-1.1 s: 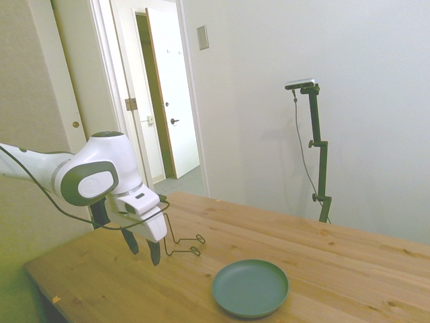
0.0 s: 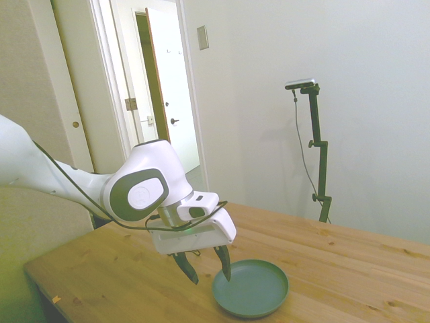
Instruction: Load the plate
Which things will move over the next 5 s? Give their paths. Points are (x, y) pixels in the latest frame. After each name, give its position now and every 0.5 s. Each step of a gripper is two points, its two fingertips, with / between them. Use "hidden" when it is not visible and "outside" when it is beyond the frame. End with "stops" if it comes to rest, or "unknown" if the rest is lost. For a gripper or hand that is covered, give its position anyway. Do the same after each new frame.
teal plate: (251, 288) (251, 288) (251, 288) (253, 289) (264, 292) (274, 296) (259, 286) (217, 225) (187, 211) (180, 215) (174, 217)
gripper: (226, 276)/(197, 279) (226, 286)/(199, 294) (232, 289)/(206, 298) (239, 290)/(217, 298) (236, 290)/(224, 294) (235, 290)/(233, 291) (222, 262)/(222, 262) (189, 199)/(189, 199) (167, 186)/(167, 186) (162, 190)/(162, 190) (160, 193)/(160, 193)

